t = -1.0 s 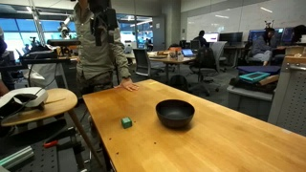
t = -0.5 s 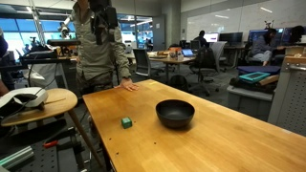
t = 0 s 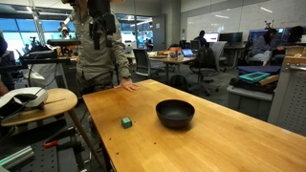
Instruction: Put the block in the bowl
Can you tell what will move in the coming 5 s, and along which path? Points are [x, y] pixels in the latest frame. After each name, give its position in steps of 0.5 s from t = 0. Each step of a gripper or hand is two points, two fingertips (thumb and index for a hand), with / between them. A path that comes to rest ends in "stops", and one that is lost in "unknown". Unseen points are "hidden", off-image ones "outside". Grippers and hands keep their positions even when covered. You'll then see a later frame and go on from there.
green block: [126, 123] [126, 123] [126, 123] [126, 123] [126, 123] [126, 123] [126, 123] [126, 122] [129, 115] [139, 96] [154, 93]
hand on the right: [115, 87]/[131, 91] [115, 87]/[131, 91] [115, 87]/[131, 91] [116, 84]/[126, 88] [117, 81]/[120, 85] outside outside outside outside [103, 73]/[106, 75] [104, 74]/[107, 77]
hand on the left: [8, 92]/[4, 96] [8, 92]/[4, 96] [8, 92]/[4, 96] [8, 91]/[4, 96] [8, 91]/[4, 96] [8, 91]/[4, 96] [8, 91]/[4, 96] [8, 91]/[4, 96] [8, 91]/[4, 96] [8, 91]/[4, 96] [23, 74]/[24, 80]
gripper: [109, 47]/[98, 50] [102, 62]/[94, 64] [103, 79]/[100, 78] [109, 96]/[106, 93] [116, 108]/[112, 103] [123, 116]/[117, 110] [127, 121]/[121, 114] [128, 126]/[123, 120] [132, 119]/[128, 115] [141, 99]/[137, 97] [158, 96]/[153, 93]

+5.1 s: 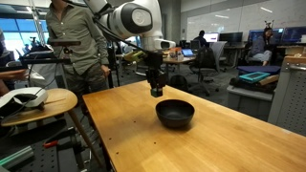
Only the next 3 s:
green block: [156, 93] [163, 103] [169, 114] [172, 118] stops
hand on the left: [25, 71]/[27, 78] [25, 75]/[30, 80] [26, 78]/[32, 82] [21, 83]/[25, 87] [12, 88]/[10, 93] outside outside
gripper: [160, 96]/[155, 94] [171, 102]/[165, 100] [174, 113]/[168, 110] [179, 114]/[168, 109] [176, 97]/[165, 93] [164, 80]/[154, 77] [156, 70]/[147, 68]

